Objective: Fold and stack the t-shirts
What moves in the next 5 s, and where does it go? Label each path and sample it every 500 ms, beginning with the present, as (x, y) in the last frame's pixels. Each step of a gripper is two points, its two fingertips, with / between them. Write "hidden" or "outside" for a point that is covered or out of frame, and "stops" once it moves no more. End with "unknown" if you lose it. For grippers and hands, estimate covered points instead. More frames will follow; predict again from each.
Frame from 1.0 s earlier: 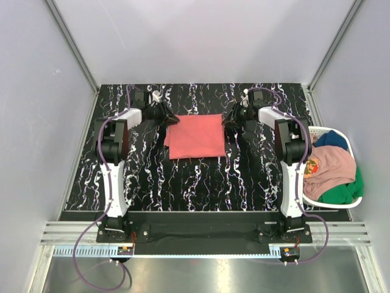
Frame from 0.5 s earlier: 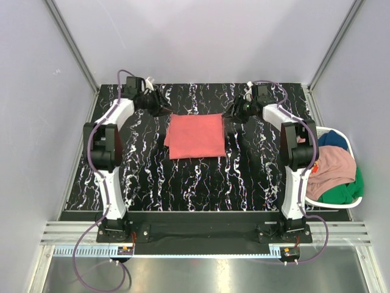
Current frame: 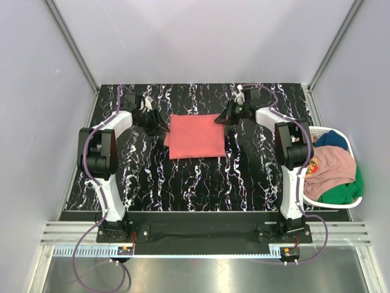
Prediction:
folded coral-red t-shirt: (196, 136) (196, 136) (196, 136) (196, 136) (196, 136) (196, 136) (196, 136) (196, 136) (193, 134) (180, 128) (141, 120)
robot's left gripper: (164, 134)/(169, 130) (164, 133)/(169, 130) (177, 144)/(182, 141) (170, 135)/(177, 132) (156, 133)/(171, 132) (155, 150)/(171, 148) (151, 138)/(165, 134) (164, 137)/(177, 135) (176, 137)/(177, 137) (163, 123)/(164, 123) (120, 120)/(121, 120)
robot's right gripper: (215, 122)/(216, 122) (217, 129)/(219, 130) (219, 139)/(220, 140) (221, 138)/(229, 142) (231, 141)/(245, 146) (235, 149)/(250, 153) (236, 150)/(250, 154) (235, 149)/(249, 152) (233, 147)/(247, 151) stops

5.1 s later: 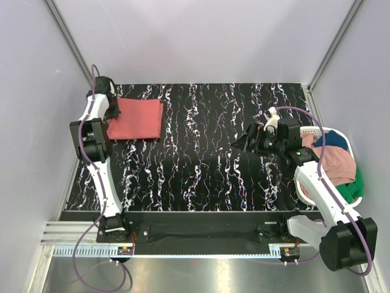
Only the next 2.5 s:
folded coral-red t-shirt: (135, 118) (128, 110) (122, 110) stops
robot's left gripper: (115, 118)/(116, 118) (106, 106)/(107, 106) (100, 110)/(101, 110) (92, 110)/(104, 107) (112, 100)/(124, 94) (150, 116)/(165, 120)
robot's right gripper: (232, 145)/(246, 148) (229, 146)/(243, 151) (228, 144)/(241, 149) (229, 143)/(241, 148) (233, 139)/(246, 143) (241, 130)/(255, 133)

